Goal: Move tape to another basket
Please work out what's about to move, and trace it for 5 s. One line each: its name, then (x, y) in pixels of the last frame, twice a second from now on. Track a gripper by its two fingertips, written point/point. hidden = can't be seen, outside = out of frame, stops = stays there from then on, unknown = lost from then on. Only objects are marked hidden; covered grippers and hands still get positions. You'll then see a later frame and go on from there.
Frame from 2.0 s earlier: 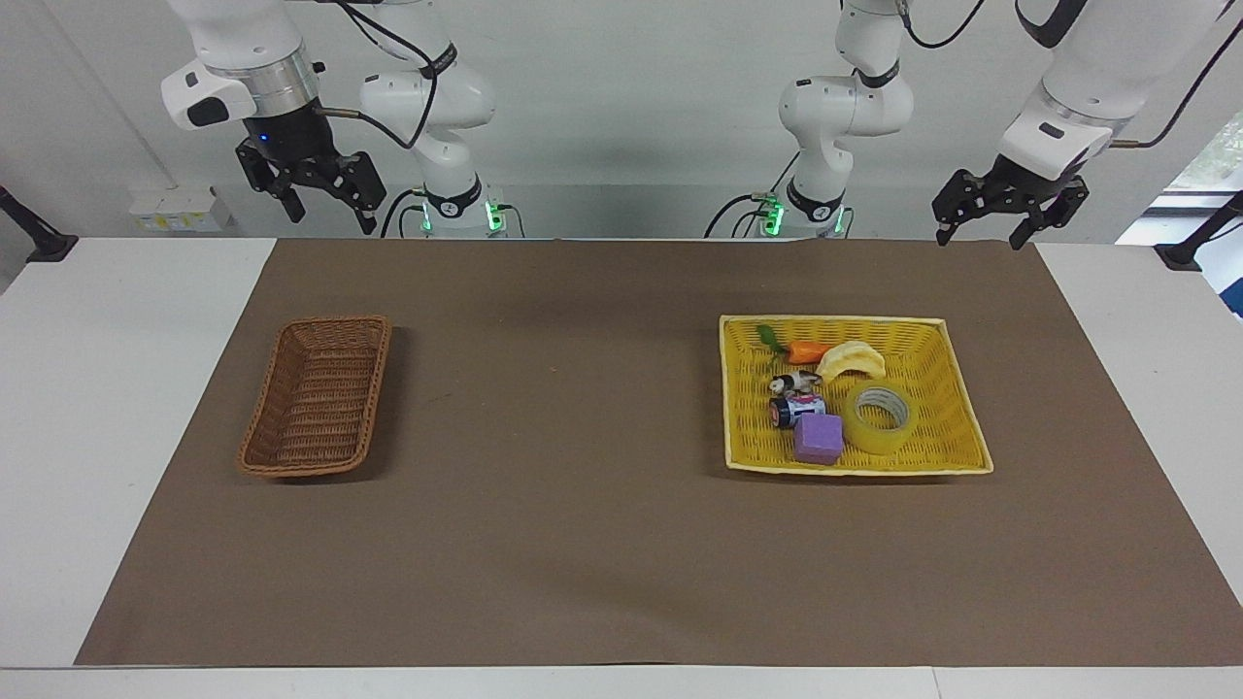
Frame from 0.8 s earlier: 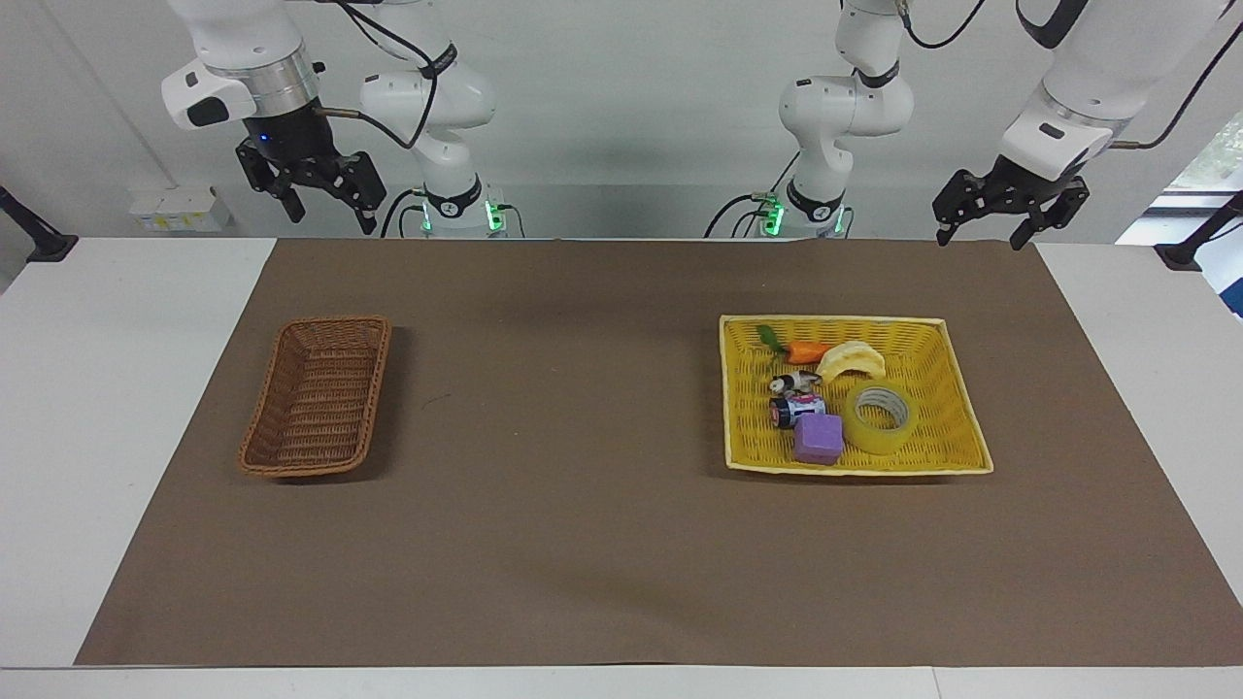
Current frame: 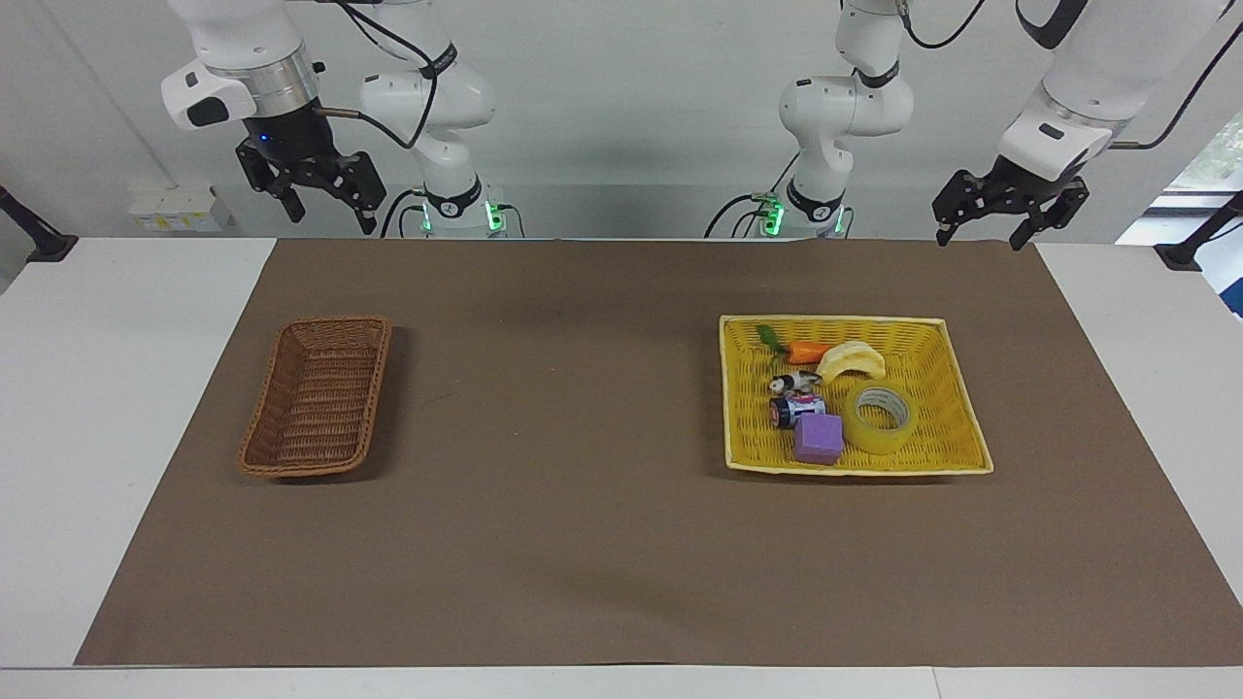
yellow tape roll: (878, 415) (878, 415) (878, 415) (878, 415) (878, 415) (878, 415) (878, 415) (878, 415) (878, 415) (878, 414) (894, 390)
robot's left gripper: (945, 241)/(1013, 245) (944, 242)/(1013, 245) (944, 242)/(1012, 245) (947, 248)/(1014, 250) (945, 249)/(1011, 253) (938, 256)/(1002, 260) (965, 299)/(1027, 299) (943, 385)/(999, 383) (893, 421)/(940, 421) (894, 423)/(906, 423) (911, 401)/(924, 401)

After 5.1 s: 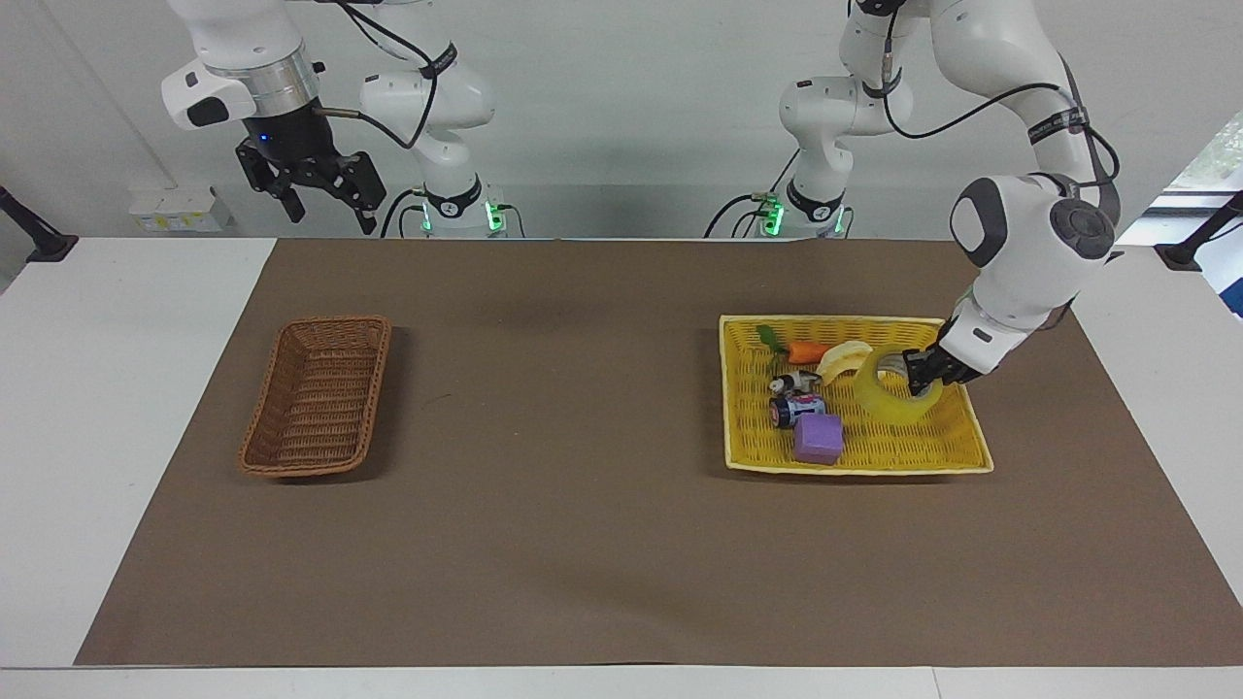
yellow tape roll: (897, 384) (903, 325) (830, 292) (764, 285) (717, 285) (656, 278) (621, 264) stops
robot's left gripper: (914, 392)/(927, 392) (921, 335)/(934, 334) (849, 300)/(863, 298) (772, 290)/(785, 288) (740, 297)/(751, 295) (654, 292)/(665, 293) (630, 276)/(641, 278) stops
robot's right gripper: (301, 216)/(368, 228) (301, 216)/(368, 228) (301, 216)/(368, 228) (301, 216)/(368, 228) (301, 216)/(368, 228) (301, 216)/(368, 228) (301, 216)/(368, 228) (301, 216)/(368, 228) (307, 217)/(374, 227) (404, 219)/(467, 210) (533, 269)/(593, 246)

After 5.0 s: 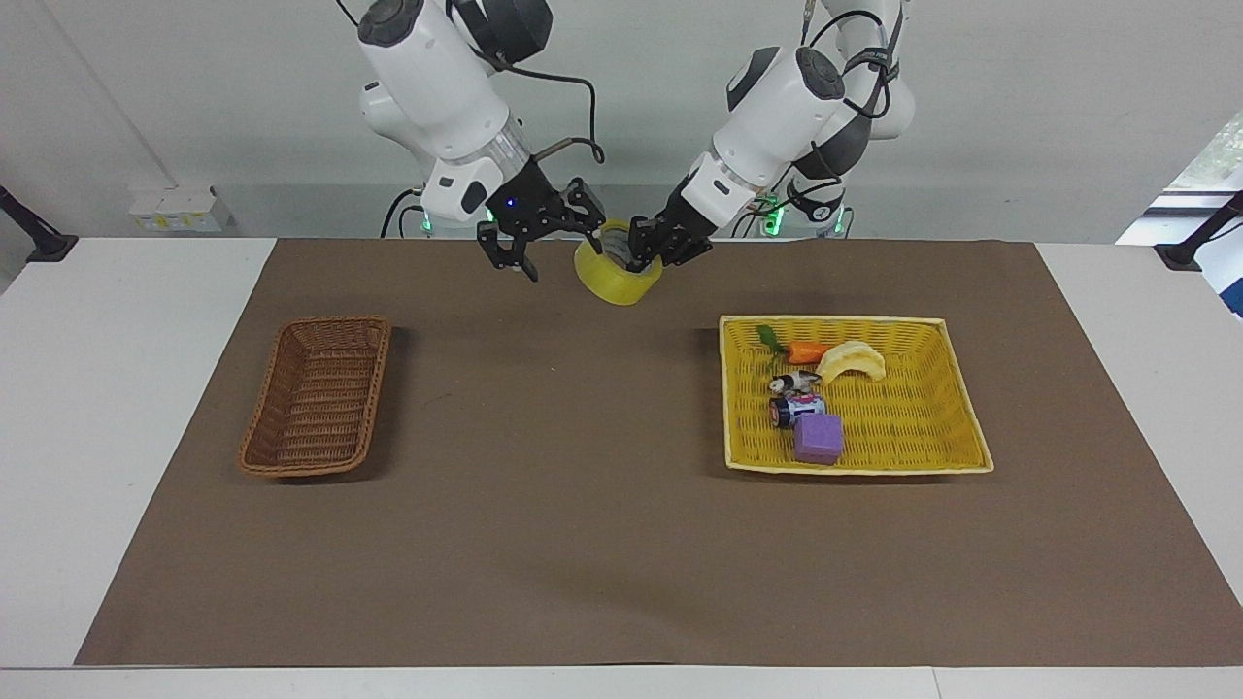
yellow tape roll: (620, 262) (620, 262) (616, 260) (579, 280) (483, 310) (347, 326) (290, 346) (297, 374) (295, 377) (320, 405) (324, 391)
robot's left gripper: (631, 275)/(641, 277) (631, 276)/(642, 277) (628, 273)/(639, 274) (624, 247)/(666, 256) (656, 237)/(703, 245) (698, 229)/(749, 234) (768, 234)/(823, 229) (827, 249)/(880, 240) (897, 260)/(949, 251) (927, 266)/(978, 257) (942, 263)/(1002, 262)
robot's right gripper: (536, 272)/(595, 249) (577, 299)/(629, 269) (588, 289)/(617, 272) (566, 293)/(566, 292) (475, 316)/(475, 316) (307, 328)/(307, 328) (263, 349)/(263, 349) (257, 381)/(292, 378) (226, 366)/(294, 361) (243, 366)/(307, 361) (257, 356)/(323, 358)

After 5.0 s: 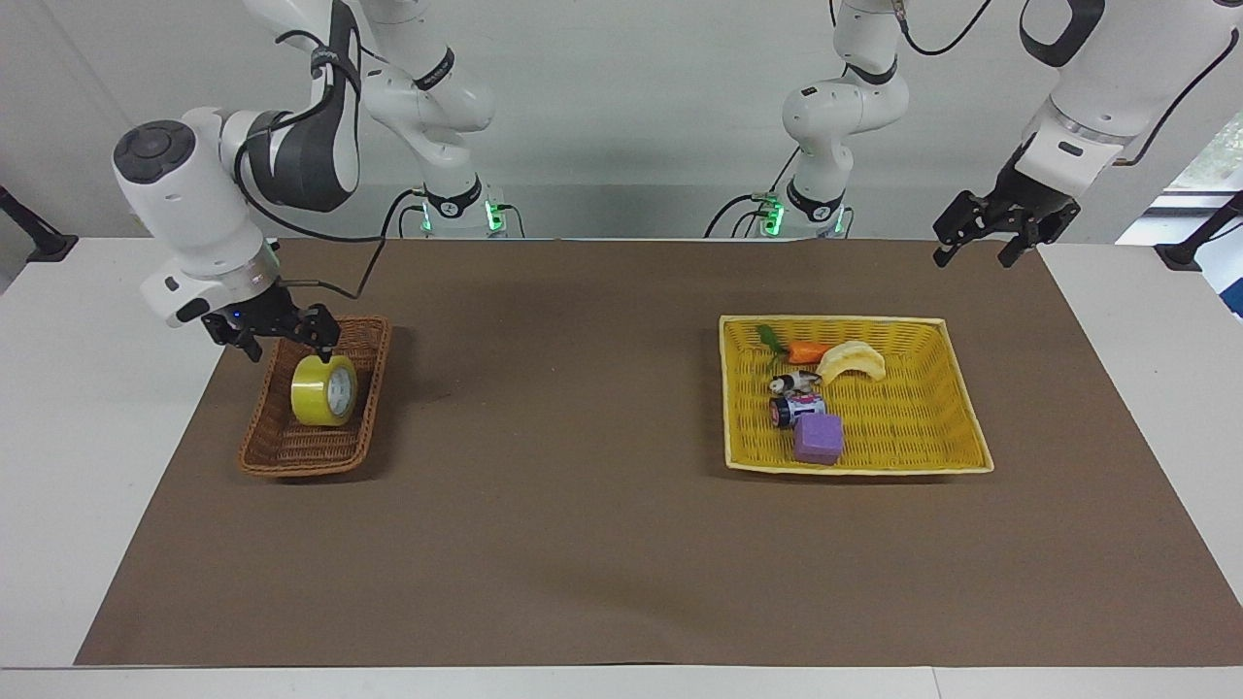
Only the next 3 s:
robot's left gripper: (942, 263)/(1002, 262) (960, 258)/(1022, 260) (961, 252)/(1023, 254) (976, 240)/(1044, 244) (974, 240)/(1042, 244) (958, 229)/(1025, 236) (964, 222)/(1033, 229)
robot's right gripper: (259, 355)/(324, 356) (288, 277)/(357, 280) (282, 251)/(354, 249) (282, 253)/(353, 250) (282, 253)/(354, 250) (235, 248)/(305, 250) (251, 250)/(324, 251)

